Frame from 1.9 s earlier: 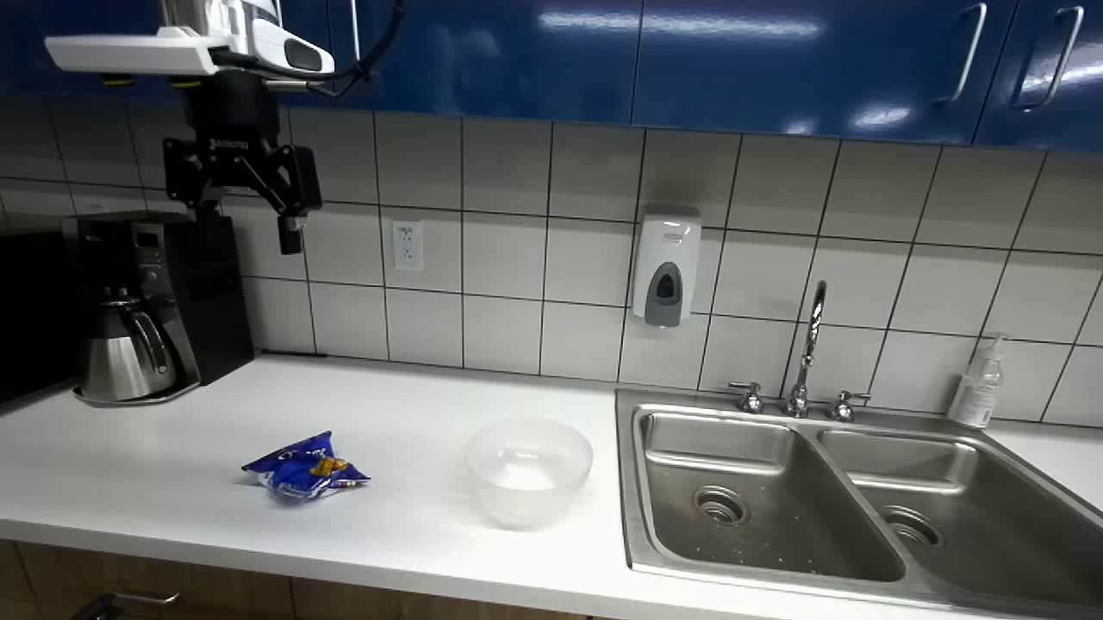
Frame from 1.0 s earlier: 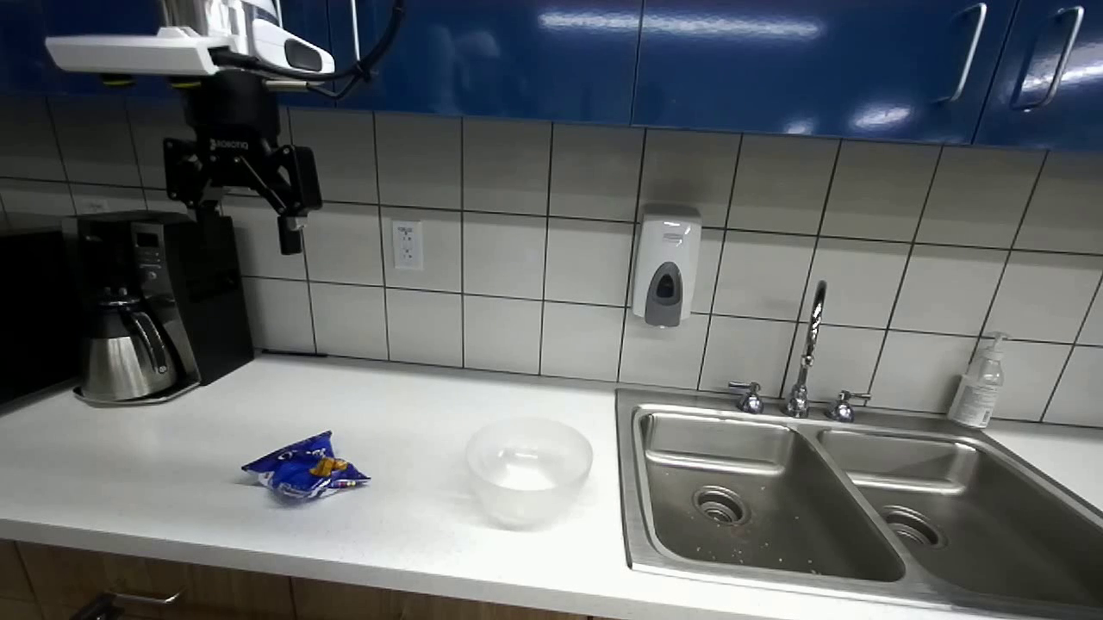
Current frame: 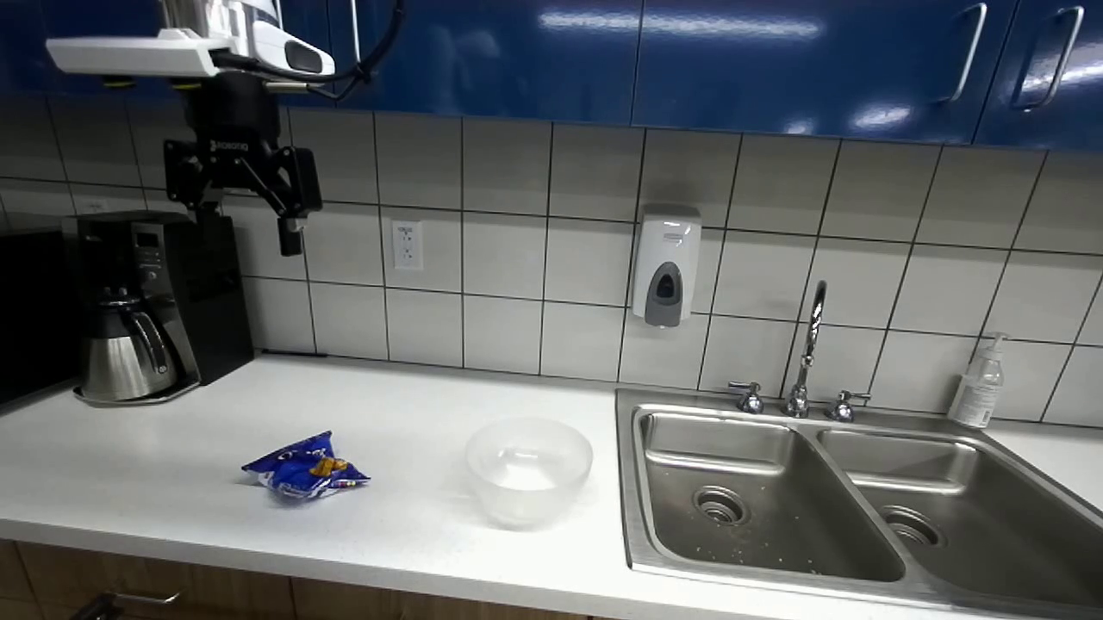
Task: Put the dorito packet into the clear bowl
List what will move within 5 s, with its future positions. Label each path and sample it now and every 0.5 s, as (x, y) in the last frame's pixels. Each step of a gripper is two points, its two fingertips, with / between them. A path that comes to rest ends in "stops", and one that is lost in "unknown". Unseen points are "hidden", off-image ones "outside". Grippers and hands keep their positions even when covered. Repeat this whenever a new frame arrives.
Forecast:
gripper: (294, 254)/(217, 248) (297, 290)/(222, 286) (289, 336)/(218, 332) (274, 382)/(221, 376) (287, 404)/(253, 394) (299, 418)/(281, 406) (306, 433)/(300, 420) (302, 445)/(301, 432) (312, 454)/(312, 440) (318, 452)/(316, 436) (303, 460)/(303, 442)

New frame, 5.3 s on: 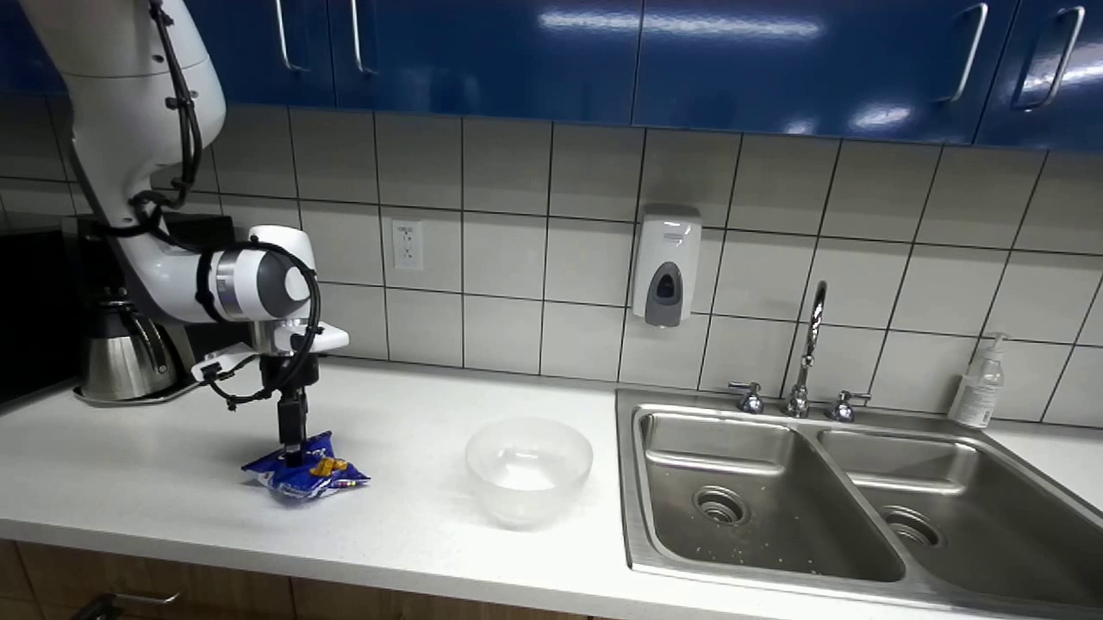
blue Doritos packet: (305, 470) (305, 470) (305, 470) (305, 470) (306, 472) (311, 469) (327, 444) (357, 418) (398, 405) (446, 396) (483, 403)
gripper: (298, 465)/(298, 446) (296, 467)/(296, 448) (298, 467)/(298, 447) (303, 467)/(303, 445) (307, 467)/(307, 452) (308, 463)/(308, 461) (326, 435)/(326, 434) (353, 407)/(353, 407) (398, 393)/(398, 392) (449, 382)/(449, 382) (480, 393)/(480, 393)

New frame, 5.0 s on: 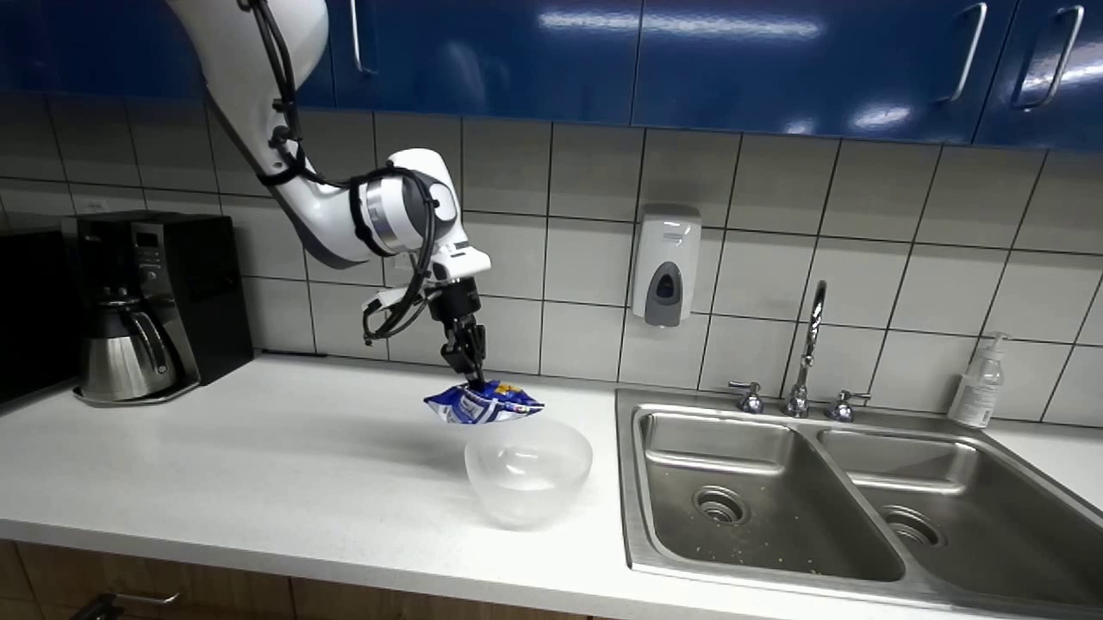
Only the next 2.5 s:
blue Doritos packet: (483, 403) (516, 423) (529, 458) (536, 470) stops
gripper: (480, 393)/(480, 393) (513, 411)/(513, 410) (525, 448)/(526, 448) (520, 452)/(532, 439) (505, 426)/(524, 406) (464, 403)/(472, 385)

